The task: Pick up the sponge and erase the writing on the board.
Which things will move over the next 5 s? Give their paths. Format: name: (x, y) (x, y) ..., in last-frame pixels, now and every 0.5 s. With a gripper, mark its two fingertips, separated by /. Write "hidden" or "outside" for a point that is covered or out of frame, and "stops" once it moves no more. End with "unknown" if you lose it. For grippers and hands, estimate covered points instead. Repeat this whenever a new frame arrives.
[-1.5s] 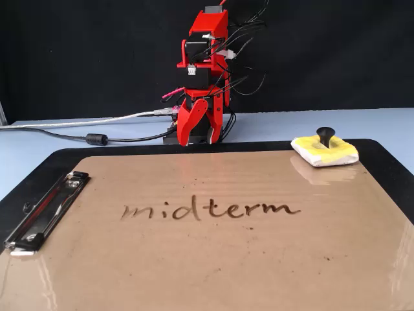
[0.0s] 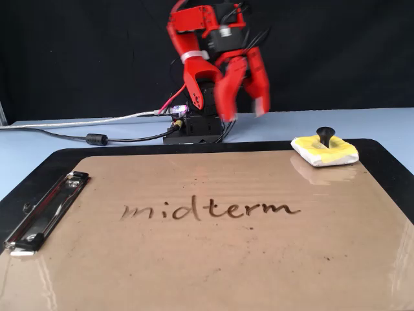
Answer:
yellow and white sponge with black knob: (325, 149) (325, 149) (325, 149) (325, 149) (325, 149) (325, 150) (315, 153) (241, 168) (156, 187) (126, 226) (139, 208)
red robot gripper: (228, 121)/(261, 115) (264, 127)/(290, 119) (300, 133)/(318, 123) (329, 140)/(341, 128) (330, 148)/(341, 137) (332, 150)/(341, 141) (323, 154)/(332, 145) (240, 166)/(254, 166) (142, 189)/(158, 193) (102, 228)/(116, 232) (118, 210)/(131, 213)

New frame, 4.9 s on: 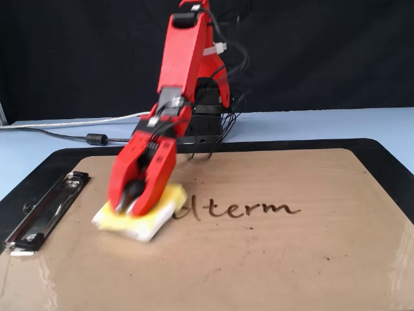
yellow and white sponge with black knob: (139, 209) (140, 201) (140, 193) (134, 198) (164, 209) (189, 213) (211, 192) (223, 200) (239, 207) (251, 190) (260, 185)
red robot gripper: (118, 211)/(131, 214) (118, 203)/(130, 206) (119, 195)/(130, 198) (111, 200)/(123, 203) (145, 213)/(158, 214) (175, 218)/(189, 218) (201, 198)/(213, 197) (214, 206)/(227, 205) (234, 213)/(248, 210) (249, 196)/(261, 193) (261, 192)/(272, 188)

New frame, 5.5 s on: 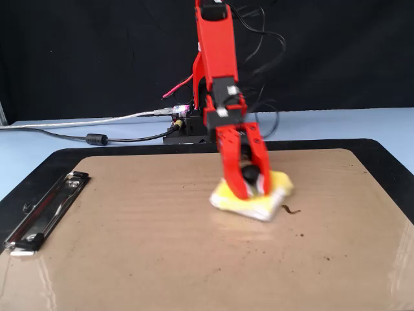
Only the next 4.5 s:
yellow and white sponge with black knob: (252, 193) (262, 199) (272, 178) (287, 175) (301, 172) (310, 164) (319, 156) (326, 149) stops
red robot gripper: (249, 198)/(261, 194) (261, 204)/(273, 201) (275, 185)/(285, 181) (293, 182)/(303, 178) (310, 179)/(320, 174) (322, 171)/(332, 164) (334, 162)/(343, 154) (331, 155)/(342, 146) (272, 150)/(290, 145) (213, 146)/(238, 144)

